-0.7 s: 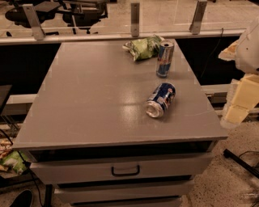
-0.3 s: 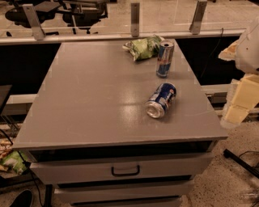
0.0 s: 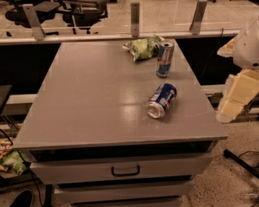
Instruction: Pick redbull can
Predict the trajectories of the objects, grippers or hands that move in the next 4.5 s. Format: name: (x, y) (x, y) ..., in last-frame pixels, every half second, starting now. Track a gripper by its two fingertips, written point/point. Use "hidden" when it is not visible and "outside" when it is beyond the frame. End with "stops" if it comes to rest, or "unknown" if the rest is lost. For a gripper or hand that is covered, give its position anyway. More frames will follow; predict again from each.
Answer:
Red Bull can: (165, 59) (165, 59) (165, 59) (165, 59) (165, 59) (165, 59) (165, 59) (165, 59) (162, 52) (156, 40)
robot gripper: (222, 119)/(220, 105) (205, 99)/(206, 86) (186, 83)/(189, 72) (169, 73)/(172, 62) (159, 67)/(163, 58) (155, 66)/(160, 56) (155, 62)/(159, 54) (156, 58)/(159, 52) (155, 49)/(157, 45) (150, 38)/(153, 34)

